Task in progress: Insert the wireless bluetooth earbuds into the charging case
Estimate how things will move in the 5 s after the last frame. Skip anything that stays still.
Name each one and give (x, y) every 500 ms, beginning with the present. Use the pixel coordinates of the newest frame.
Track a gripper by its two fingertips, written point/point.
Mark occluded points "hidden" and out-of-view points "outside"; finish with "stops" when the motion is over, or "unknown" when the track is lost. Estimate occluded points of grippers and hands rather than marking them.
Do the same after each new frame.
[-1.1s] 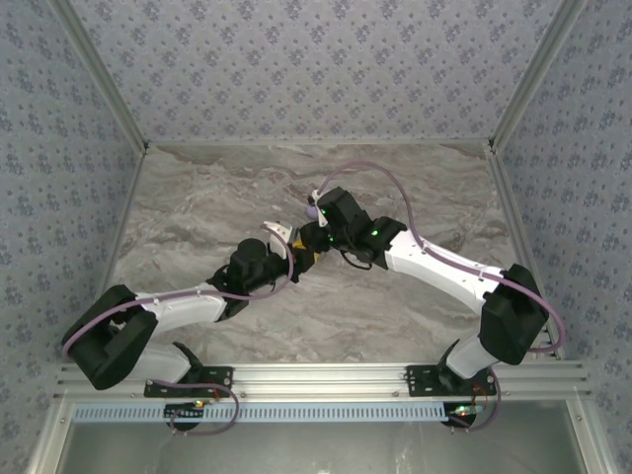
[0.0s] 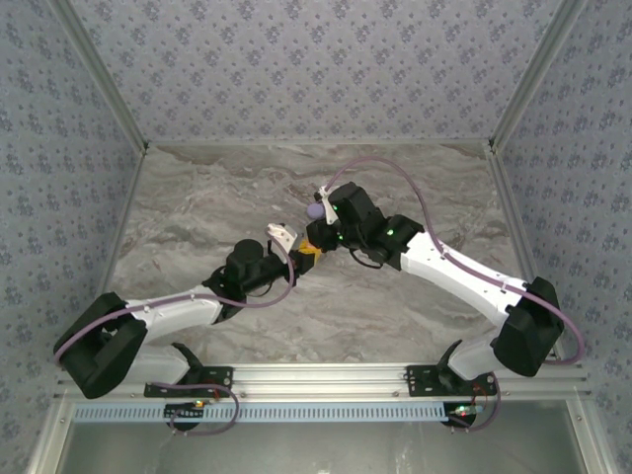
pink round charging case: (318, 244) (317, 244) hidden hidden (321, 254) (323, 255) (325, 256) (319, 248) (310, 238) (312, 257) (316, 258)
robot's left gripper: (313, 246)/(317, 249) (312, 245)/(316, 249) (312, 247)/(316, 250) (312, 247)/(316, 251) (317, 257)/(320, 262) (323, 260)/(325, 266) (322, 261)/(325, 266) (319, 256)/(322, 261) (305, 240)/(312, 244) (303, 242)/(310, 243) (304, 253)/(311, 253)
robot's right gripper: (310, 231)/(317, 229) (312, 236)/(319, 234) (308, 240)/(315, 237) (309, 238)/(318, 234) (329, 226)/(338, 223) (327, 239)/(333, 238) (323, 243)/(328, 242) (321, 246)/(326, 245) (350, 232)/(360, 231) (357, 235)/(368, 234) (359, 236)/(370, 236)

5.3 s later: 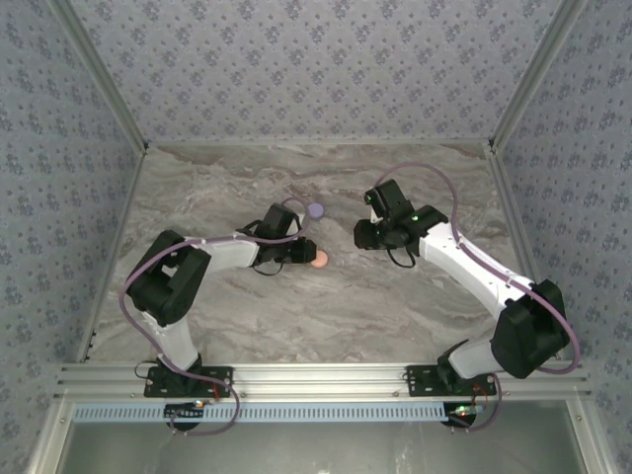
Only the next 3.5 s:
robot's left gripper: (307, 254)/(314, 254) (298, 251)/(309, 251) (250, 228)/(273, 229) (190, 229)/(223, 228) (179, 233)/(213, 231) (188, 227)/(222, 228) (183, 226)/(216, 224) (182, 226)/(215, 224)
robot's right gripper: (360, 237)/(371, 237) (373, 238)/(387, 237) (418, 230)/(435, 230) (441, 232)/(461, 235) (429, 228)/(450, 229) (427, 227)/(448, 227) (419, 229)/(453, 229) (420, 228)/(453, 229)

